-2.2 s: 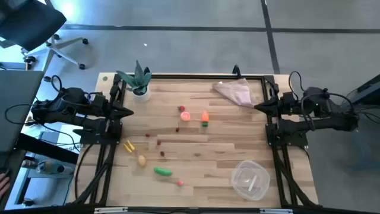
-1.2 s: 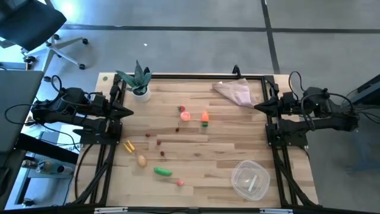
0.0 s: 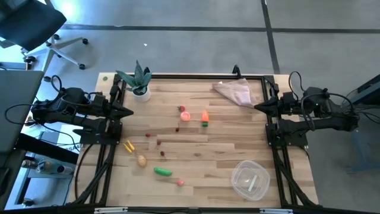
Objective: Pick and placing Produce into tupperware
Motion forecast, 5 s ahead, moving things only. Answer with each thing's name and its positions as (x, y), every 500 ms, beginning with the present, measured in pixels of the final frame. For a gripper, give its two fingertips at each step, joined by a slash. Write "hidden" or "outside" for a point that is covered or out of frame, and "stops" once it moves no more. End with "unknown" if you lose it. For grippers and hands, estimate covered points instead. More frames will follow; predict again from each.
clear plastic container: (251, 180) (251, 180) (251, 180) (251, 180) (251, 180) (251, 180) (251, 180) (251, 180) (249, 178) (241, 169) (231, 160)
robot's left gripper: (135, 113)/(135, 113) (142, 107)/(142, 107) (150, 101)/(150, 101) (142, 95)/(142, 95) (165, 111)/(165, 111) (167, 128)/(167, 128) (173, 136)/(173, 136) stops
robot's right gripper: (253, 107)/(253, 107) (255, 103)/(255, 103) (259, 92)/(259, 92) (264, 86)/(264, 86) (240, 98)/(240, 98) (237, 136)/(237, 136) (250, 167)/(250, 167) (247, 176)/(247, 176) (239, 172)/(239, 172) (227, 160)/(227, 160) (217, 151)/(217, 151)

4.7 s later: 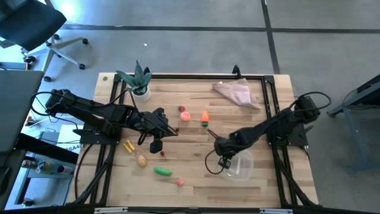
clear plastic container: (236, 163) (227, 158) (215, 150) (208, 148) stops
robot's left gripper: (174, 135)/(174, 135) (174, 134)/(174, 134) (174, 134)/(174, 134) (174, 134)/(174, 134) (174, 134)/(174, 134) (175, 126)/(176, 132) (178, 120)/(178, 127) (182, 115)/(182, 122) (177, 105)/(180, 111) (179, 104)/(184, 108) (184, 105)/(189, 108)
robot's right gripper: (222, 156)/(222, 156) (215, 148)/(215, 148) (200, 149)/(200, 149) (195, 146)/(195, 146) (195, 140)/(195, 138) (208, 124)/(210, 119) (228, 111)/(230, 106) (247, 112)/(249, 107) (252, 108)/(255, 104) (252, 109)/(255, 105) (253, 117)/(255, 112)

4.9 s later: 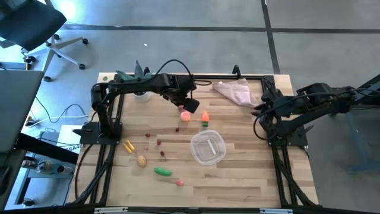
robot's left gripper: (184, 105)/(189, 108) (184, 109)/(190, 111) (182, 111)/(188, 111) (185, 117)/(192, 118) (185, 118)/(191, 118) (183, 117)/(189, 116) (180, 117)/(191, 115) (180, 118)/(192, 116) stops

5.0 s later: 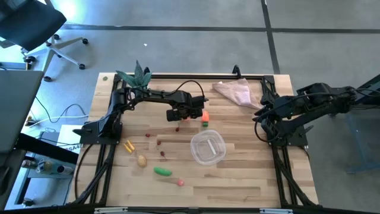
pink toy peach: (186, 116) (186, 116) (186, 115) (186, 115) (186, 115) hidden hidden hidden hidden (199, 146) (200, 147)
robot's left gripper: (182, 119)/(190, 118) (180, 117)/(192, 115) (179, 116)/(192, 114) (181, 116)/(191, 114) (182, 116)/(190, 115) (182, 117)/(190, 116) (187, 112)/(195, 111) (194, 116)/(204, 118) (198, 134)/(206, 138) (200, 143)/(207, 148) (199, 146)/(207, 150)

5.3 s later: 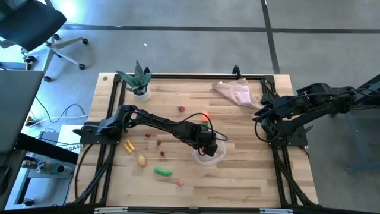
robot's left gripper: (199, 145)/(207, 149) (199, 143)/(208, 148) (204, 133)/(214, 138) (205, 111)/(215, 112) (202, 119)/(212, 119) (201, 119)/(211, 117) (200, 119)/(210, 118) stops

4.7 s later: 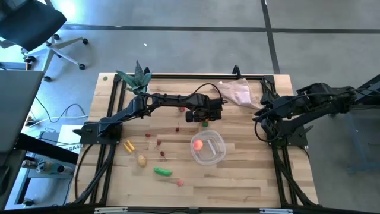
orange toy carrot: (205, 118) (205, 118) (205, 118) (205, 118) (204, 120) (204, 122) (205, 127) (214, 143) (218, 146) stops
robot's left gripper: (202, 120)/(208, 120) (202, 120)/(208, 120) (202, 120)/(208, 120) (201, 120)/(208, 120) (202, 118)/(208, 118) (200, 113)/(207, 114) (202, 127)/(209, 128) (207, 136)/(211, 138) (208, 138)/(209, 138) (201, 132)/(202, 132) (198, 123)/(198, 123)

